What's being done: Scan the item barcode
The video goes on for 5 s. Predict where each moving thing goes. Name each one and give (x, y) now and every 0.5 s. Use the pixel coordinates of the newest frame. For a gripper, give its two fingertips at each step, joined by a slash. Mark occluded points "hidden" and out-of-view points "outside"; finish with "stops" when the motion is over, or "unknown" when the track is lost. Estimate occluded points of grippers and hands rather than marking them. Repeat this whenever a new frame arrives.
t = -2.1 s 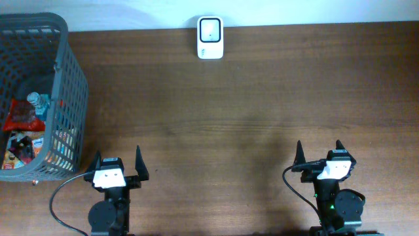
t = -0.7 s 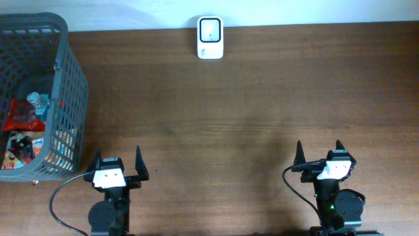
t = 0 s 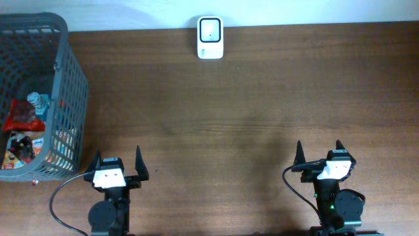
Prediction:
robot's left gripper: (98, 152)/(134, 147) (98, 152)/(134, 147) (93, 152)/(130, 145) (116, 141)/(158, 159) (94, 140)/(147, 163) (100, 121)/(150, 145) (108, 95)/(149, 106) (74, 77)/(119, 75) outside/(35, 43) outside/(7, 69) outside/(33, 85)

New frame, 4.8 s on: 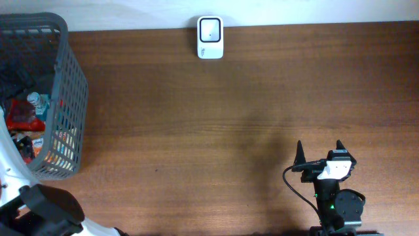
blue mouthwash bottle: (42, 107) (42, 107) (42, 107) (42, 107) (42, 107) (38, 96) (17, 50) (72, 14) (158, 18) (220, 35) (245, 59)
robot's left gripper: outside/(25, 78) (13, 104)/(46, 93) (34, 105)/(54, 100) (37, 105)/(53, 101) (42, 112)/(57, 107) (42, 101)/(52, 98) outside/(10, 45) (39, 3)/(49, 0) outside (225, 37)/(235, 38) (243, 57)/(252, 60)

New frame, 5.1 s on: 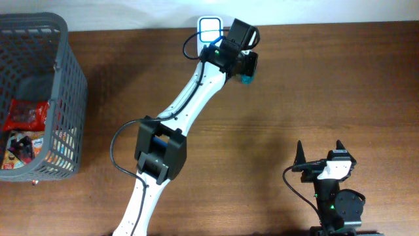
blue mouthwash bottle: (249, 64) (258, 71) (261, 65) (262, 64) stops
robot's left gripper: (242, 60)/(252, 62) (251, 68)/(261, 70) (248, 62)/(266, 66) (249, 61)/(267, 65) (251, 57)/(270, 61) (254, 55)/(275, 59) (255, 55)/(275, 59) (250, 53)/(273, 58) (131, 29)/(171, 25) outside/(23, 48) outside/(27, 105)

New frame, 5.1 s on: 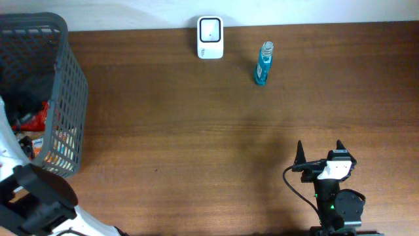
small orange box: (39, 145) (39, 145) (39, 145) hidden hidden (22, 38) (113, 23) (194, 40) (228, 64) (236, 69) (240, 71)
robot's left gripper: (11, 135)/(36, 115) (32, 151)/(53, 135) (37, 152)/(56, 139) (45, 153)/(51, 149) (29, 119)/(31, 118) (6, 40)/(8, 38) (107, 14)/(109, 13) (194, 33)/(196, 33) (232, 63)/(234, 63) (227, 66)/(254, 67) (182, 39)/(210, 36)

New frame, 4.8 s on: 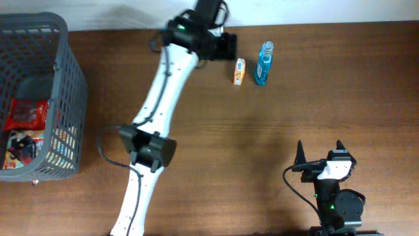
yellow snack bag: (35, 150) (35, 150) (35, 150) (35, 150) (35, 150) (35, 146) (22, 80) (69, 31) (151, 55) (180, 97) (187, 103)
red snack packet: (30, 115) (30, 115) (30, 115) (30, 115) (30, 115) (31, 113) (33, 108) stops
black and red packet: (22, 148) (22, 148) (22, 148) (22, 148) hidden hidden (39, 147) hidden (39, 147) stops
robot's left gripper: (211, 54)/(237, 53) (71, 20)/(106, 7) outside/(14, 67) (30, 131)/(56, 108) (47, 150)/(69, 128) (54, 137)/(54, 137) (19, 73)/(19, 73) (62, 19)/(62, 19) (151, 49)/(151, 49) (185, 86)/(186, 86) (187, 85)/(201, 84)

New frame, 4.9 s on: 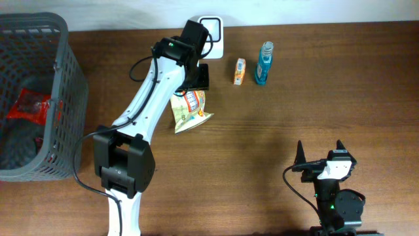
black and red packet: (39, 147) (39, 147) (39, 147) hidden hidden hidden hidden hidden (36, 138) stops
robot's left gripper: (187, 87)/(202, 85) (91, 39)/(117, 29) outside/(0, 56) (11, 106)/(33, 87) (27, 108)/(43, 93) (34, 112)/(51, 98) (29, 100)/(30, 99) (29, 125)/(29, 125) (15, 126)/(15, 126) (21, 149)/(21, 149) (24, 158)/(24, 158)

